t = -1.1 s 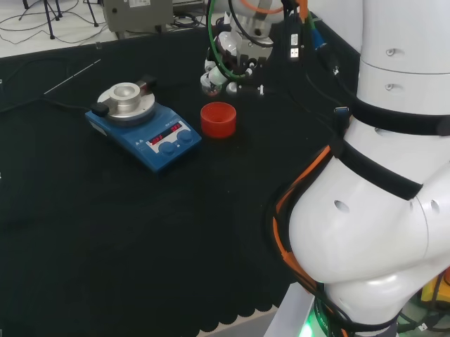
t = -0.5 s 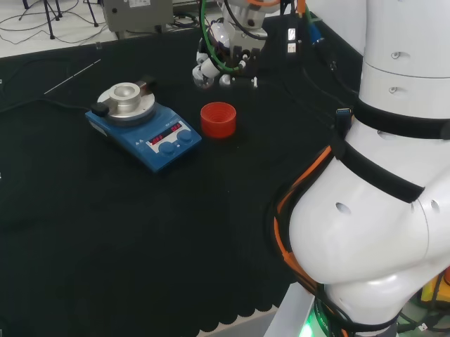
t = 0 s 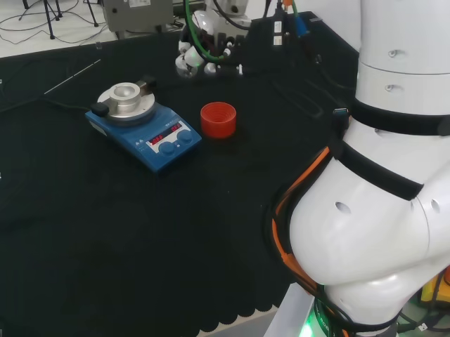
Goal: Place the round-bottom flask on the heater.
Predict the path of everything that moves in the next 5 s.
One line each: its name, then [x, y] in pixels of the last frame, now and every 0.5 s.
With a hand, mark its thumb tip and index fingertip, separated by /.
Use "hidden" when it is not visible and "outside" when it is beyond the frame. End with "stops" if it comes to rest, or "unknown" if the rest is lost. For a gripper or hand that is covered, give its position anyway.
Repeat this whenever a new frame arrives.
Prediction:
clear round-bottom flask: [185, 66] [159, 62] [141, 66] [128, 70] [121, 77] [120, 81] [121, 84] stops
robot hand: [187, 61]/[183, 51] [162, 56]/[155, 46] [144, 59]/[136, 49] [132, 62]/[122, 53] [124, 69]/[115, 61] [123, 74]/[114, 67] [124, 76]/[115, 69] [124, 78]/[115, 71] [122, 79]/[114, 72] [119, 78]/[110, 67] [120, 77]/[108, 61]

